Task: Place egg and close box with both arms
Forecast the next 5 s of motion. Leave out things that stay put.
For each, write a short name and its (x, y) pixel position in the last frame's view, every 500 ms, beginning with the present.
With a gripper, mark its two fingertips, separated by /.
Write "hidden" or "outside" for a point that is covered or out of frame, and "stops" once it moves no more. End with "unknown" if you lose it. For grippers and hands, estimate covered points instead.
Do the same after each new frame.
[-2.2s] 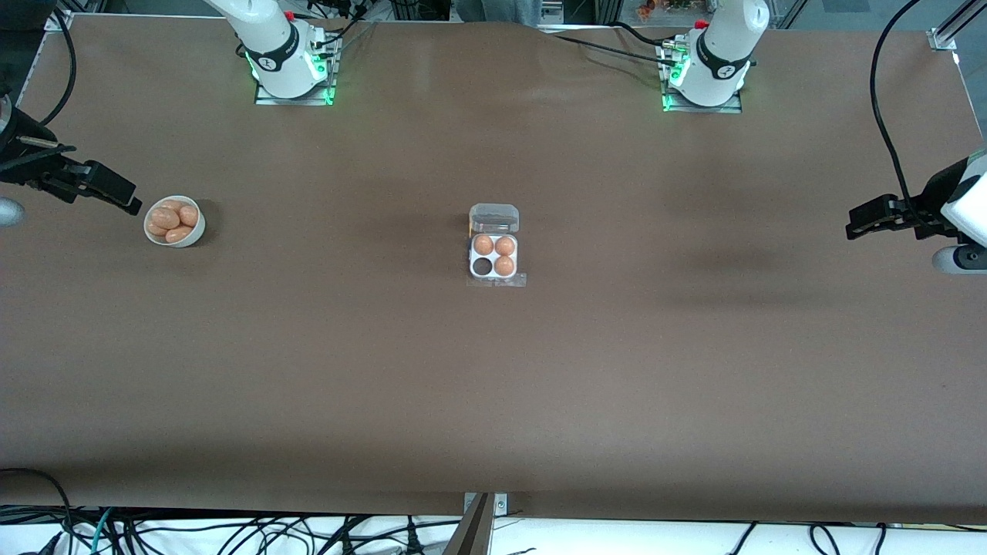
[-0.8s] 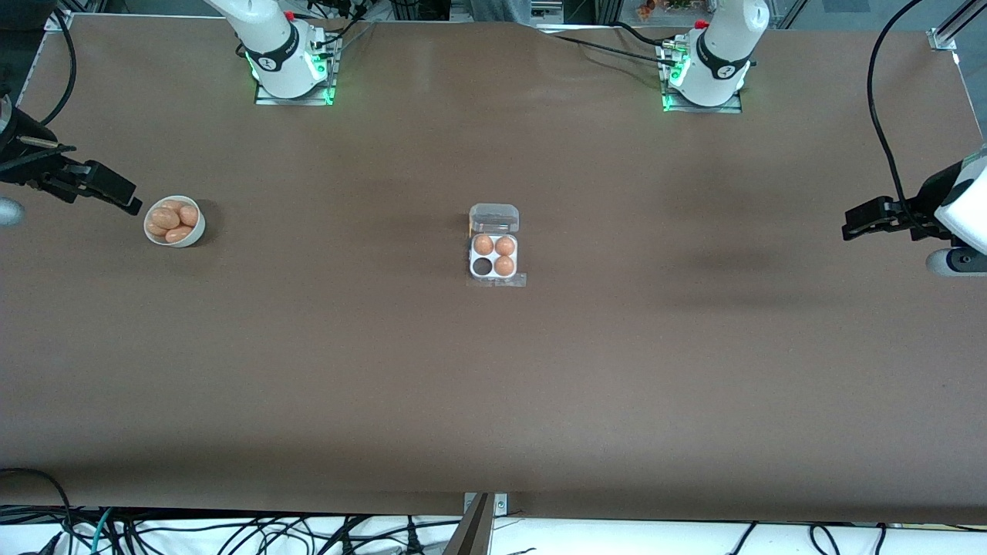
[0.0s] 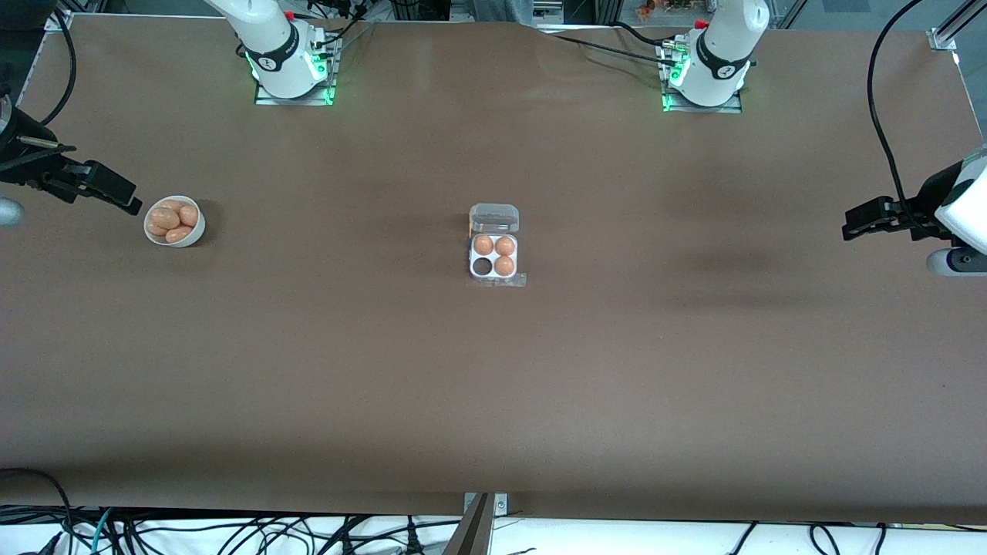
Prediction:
robot's right gripper: (77, 198)/(135, 209) (77, 198)/(135, 209) (77, 198)/(135, 209) (82, 201)/(140, 212) (100, 217)/(155, 222) (111, 224)/(159, 233) (111, 234)/(154, 237) (133, 224)/(174, 223) (132, 219)/(172, 218) (140, 218)/(175, 217) (150, 218)/(174, 217)

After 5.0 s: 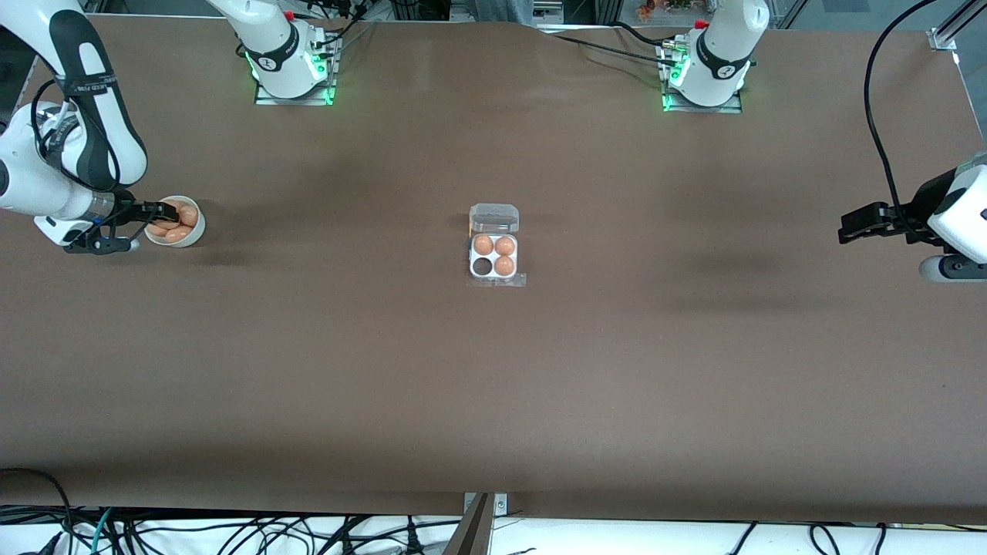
brown egg: (165, 217) (167, 216) (164, 215) (188, 225) (262, 242) (374, 259) (453, 267) (486, 264) stops
robot's right gripper: (150, 218)/(174, 217) (153, 218)/(173, 217) (153, 217)/(173, 217) (156, 225)/(178, 226) (249, 241)/(271, 244) (354, 252)/(376, 258) (428, 263)/(449, 270) (466, 261)/(486, 267) (475, 256)/(495, 262) stops

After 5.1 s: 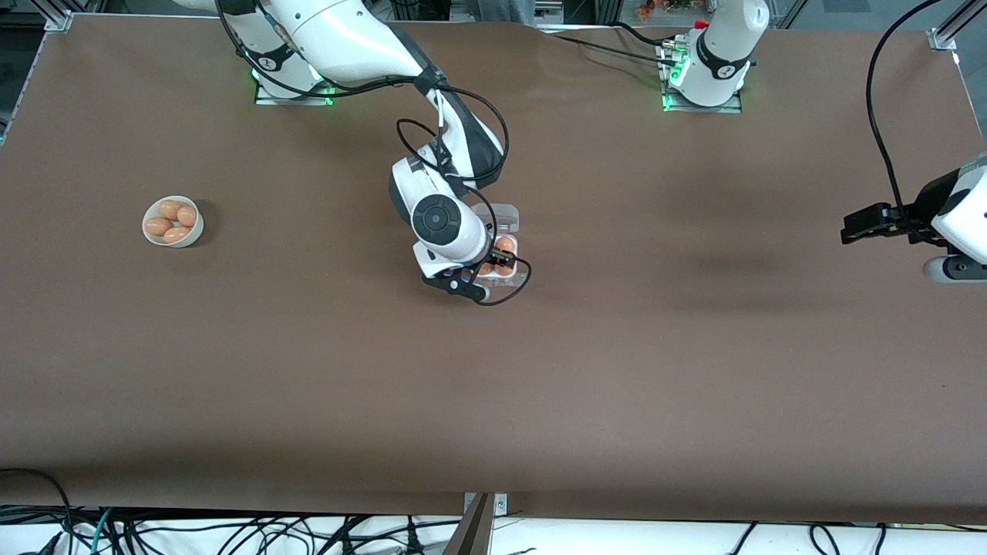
robot's left gripper: (846, 237)/(909, 236) (841, 237)/(903, 237) (762, 229)/(806, 228) (649, 206)/(670, 204) (580, 184)/(589, 183) (529, 169)/(536, 168) (501, 178)/(506, 177) (493, 182)/(498, 181) (490, 186)/(494, 185) (489, 192)/(492, 191) (491, 197)/(494, 196)
robot's right gripper: (469, 251)/(501, 262) (448, 269)/(487, 282) (378, 305)/(420, 315) (269, 313)/(314, 317) (169, 282)/(220, 285) (123, 216)/(181, 222) (63, 176)/(124, 186) (72, 187)/(132, 197) stops

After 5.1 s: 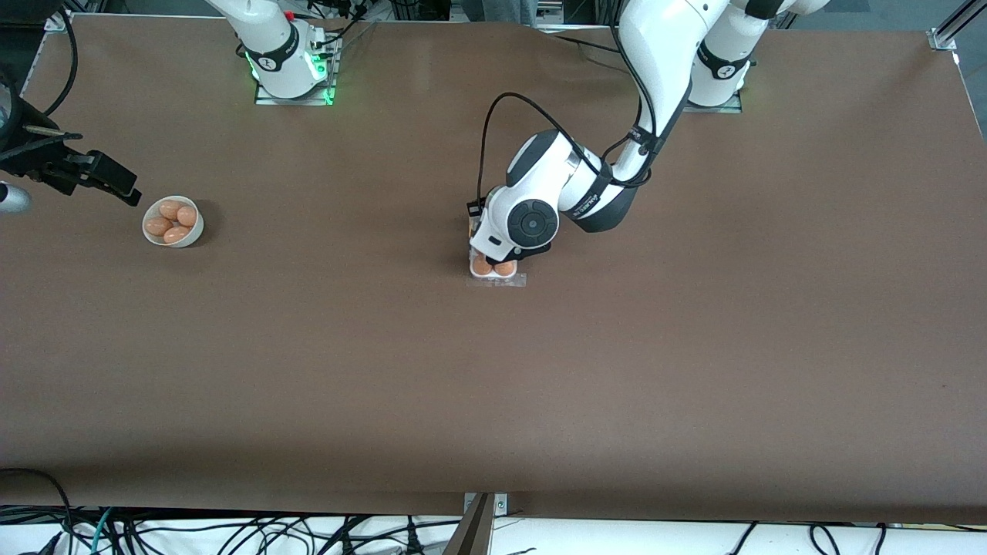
clear plastic egg box lid: (493, 230) (493, 239) (493, 253) stops
robot's left gripper: (490, 198)/(494, 197) (493, 211)/(496, 210) (501, 234)/(506, 233) (549, 255)/(580, 250) (664, 282)/(719, 271) (761, 302)/(818, 286) (848, 282)/(910, 271) (846, 230)/(907, 221) (827, 207)/(885, 199) stops

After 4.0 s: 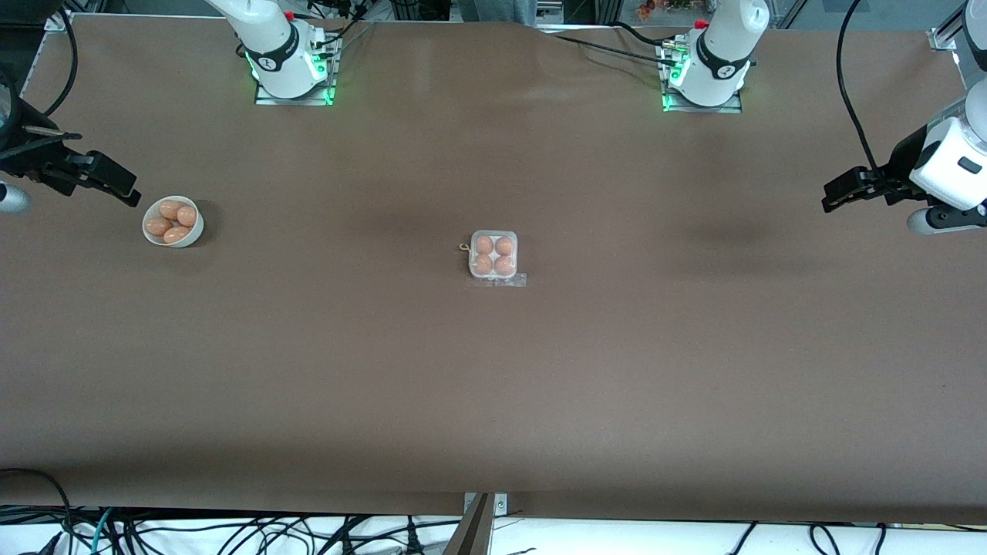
robot's left gripper: (827, 206)/(885, 199) (827, 203)/(885, 195) (828, 201)/(887, 193) (830, 200)/(889, 193) (832, 198)/(892, 190) (848, 180)/(910, 173) (848, 180)/(910, 173) (848, 180)/(910, 173) (847, 181)/(909, 174) (850, 131)/(913, 124) (844, 133)/(907, 126)

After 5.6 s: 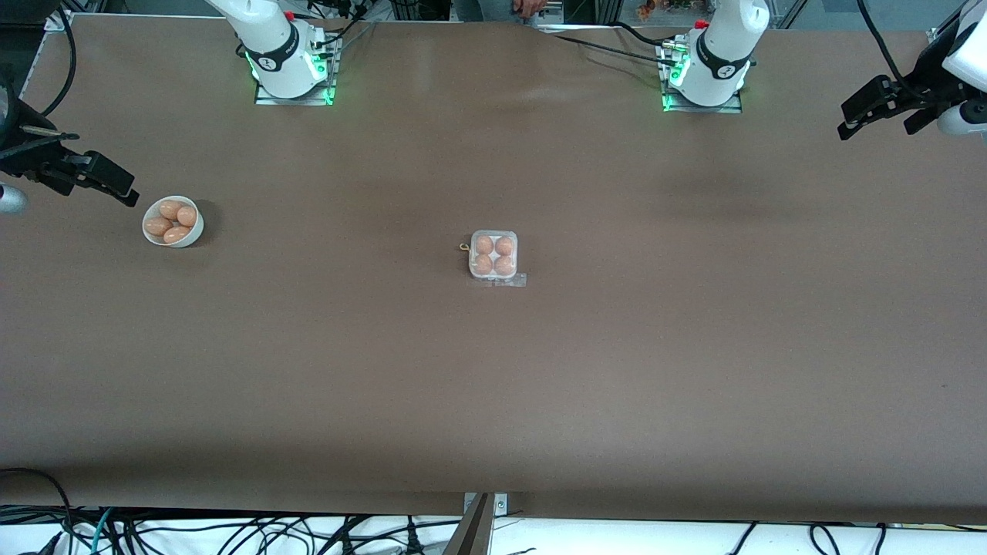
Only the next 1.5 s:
robot's left gripper: (842, 134)/(905, 128) (835, 137)/(896, 131) (831, 142)/(892, 136) (833, 168)/(895, 162)

